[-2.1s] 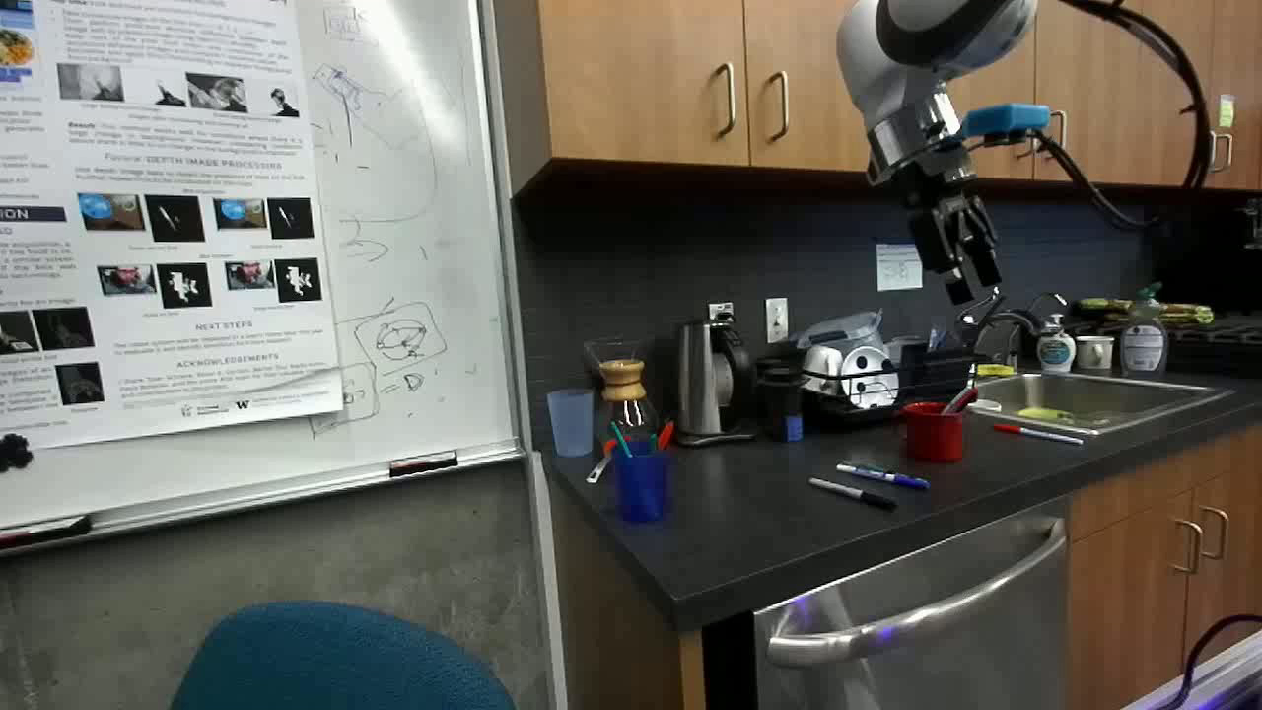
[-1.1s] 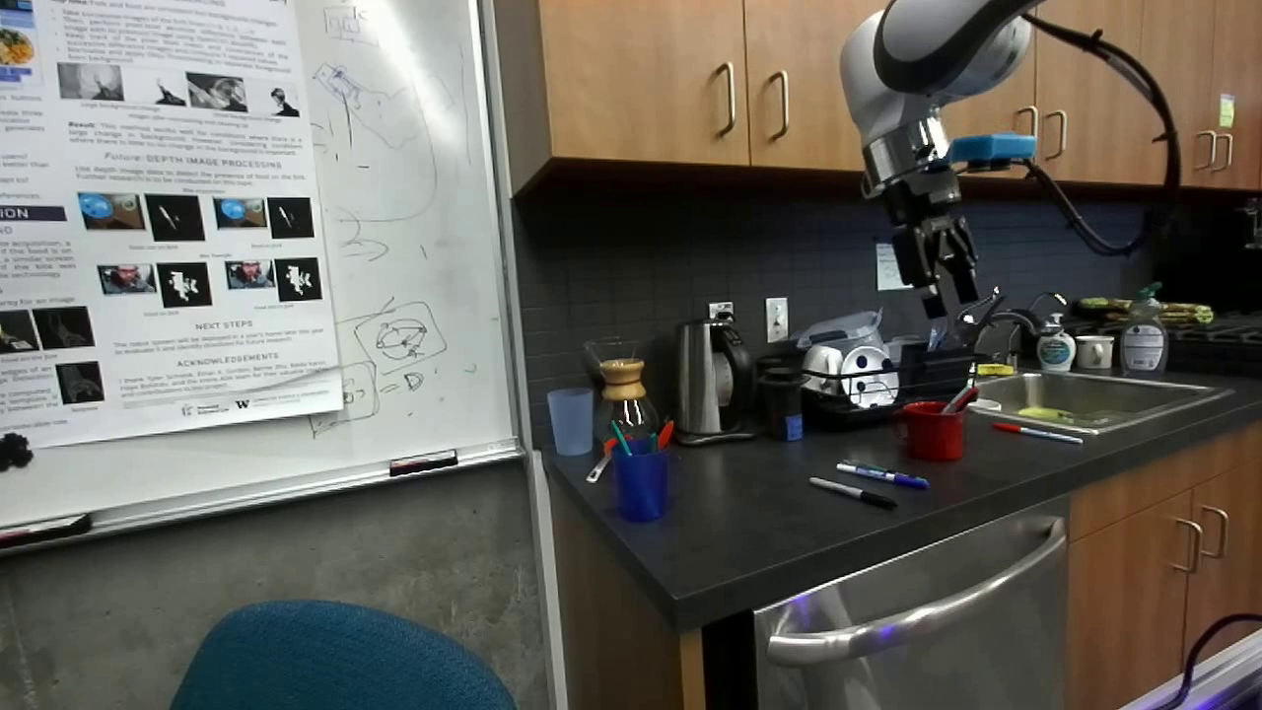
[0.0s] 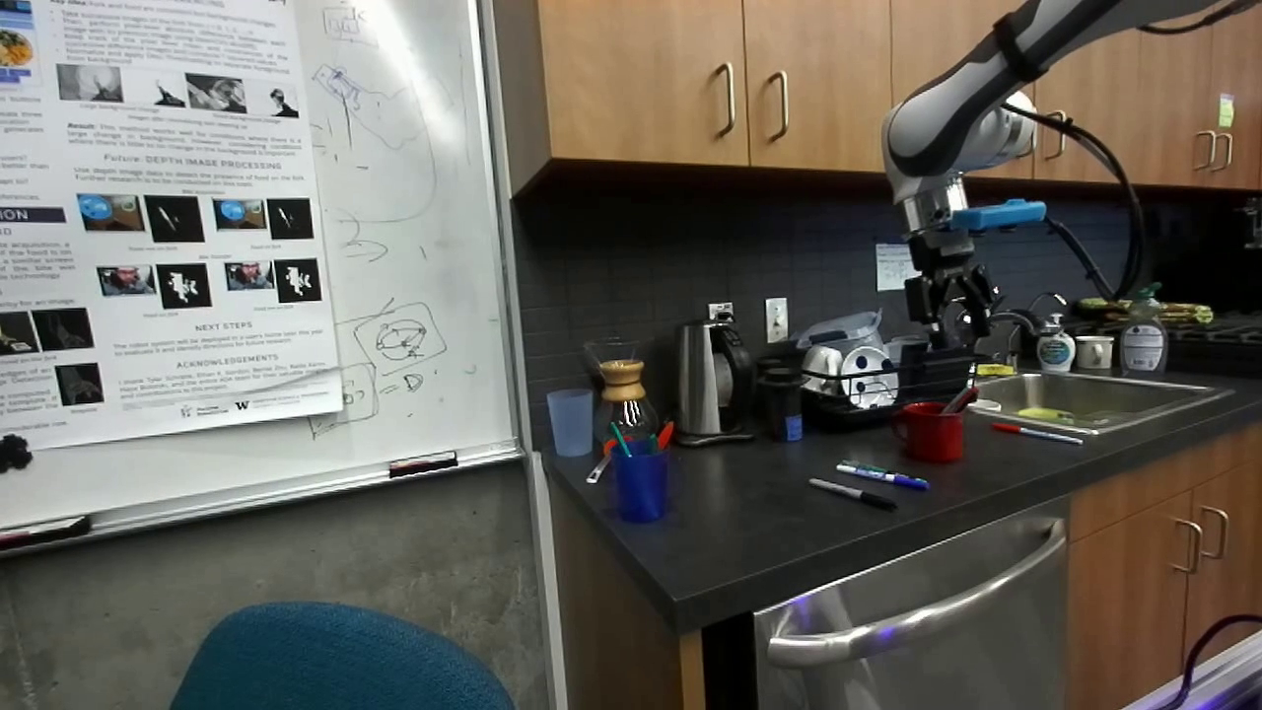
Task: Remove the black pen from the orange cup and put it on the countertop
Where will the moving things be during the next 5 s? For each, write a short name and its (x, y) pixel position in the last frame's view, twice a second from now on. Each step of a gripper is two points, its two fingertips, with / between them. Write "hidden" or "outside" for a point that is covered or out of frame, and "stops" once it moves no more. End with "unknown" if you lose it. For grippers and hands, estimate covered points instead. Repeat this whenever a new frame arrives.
black pen: (944, 420) (944, 420) (944, 420) (944, 420) (944, 420) (944, 420) (942, 419) (941, 418) (944, 402) (949, 381) (950, 358)
gripper: (980, 339)/(942, 350) (984, 347)/(945, 358) (990, 372)/(949, 383) (990, 386)/(949, 397) (989, 393)/(949, 403) (983, 399)/(950, 408) (974, 407)/(963, 410) (970, 402)/(966, 403) (973, 383)/(969, 384) (983, 360)/(979, 361) (991, 337)/(987, 338)

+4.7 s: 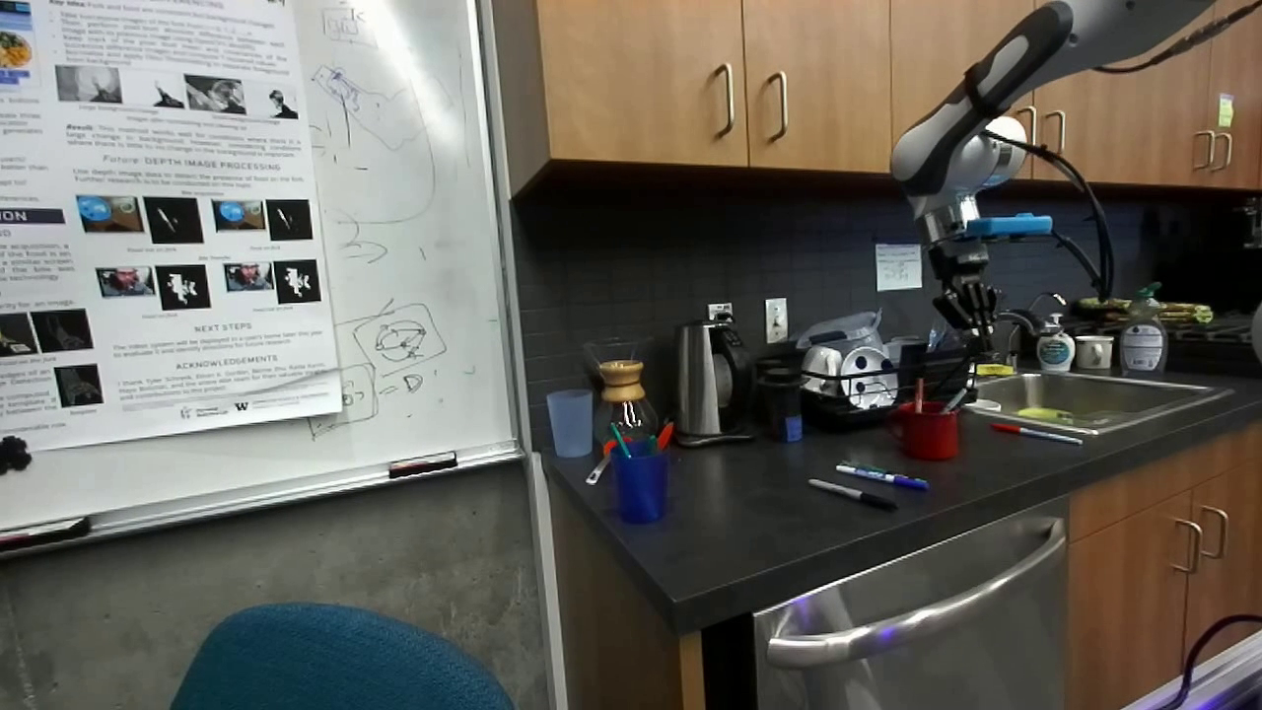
black pen: (950, 375) (950, 349) (948, 328) (929, 332) (921, 348) (912, 366) (887, 380) (853, 389) (811, 416) (781, 452) (771, 475)
gripper: (986, 352)/(983, 353) (991, 330)/(988, 330) (979, 311)/(976, 311) (962, 313)/(960, 313) (957, 331)/(956, 332) (954, 348)/(952, 349) (923, 358)/(922, 359) (887, 365)/(886, 366) (845, 391)/(843, 393) (815, 434)/(813, 435) (806, 463)/(803, 465)

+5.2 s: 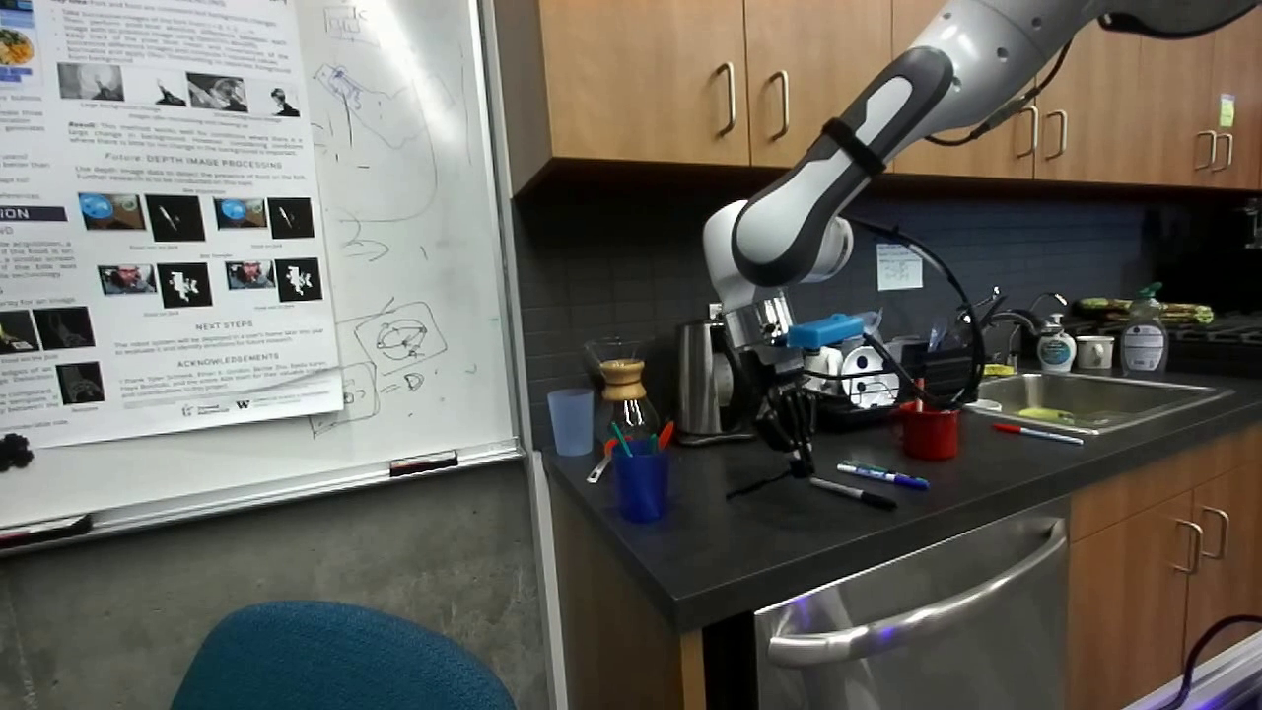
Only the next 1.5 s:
black pen: (769, 481) (772, 494) (775, 507) (775, 507)
gripper: (807, 473)/(802, 476) (823, 462)/(804, 473) (882, 403)/(841, 412) (933, 363)/(886, 367)

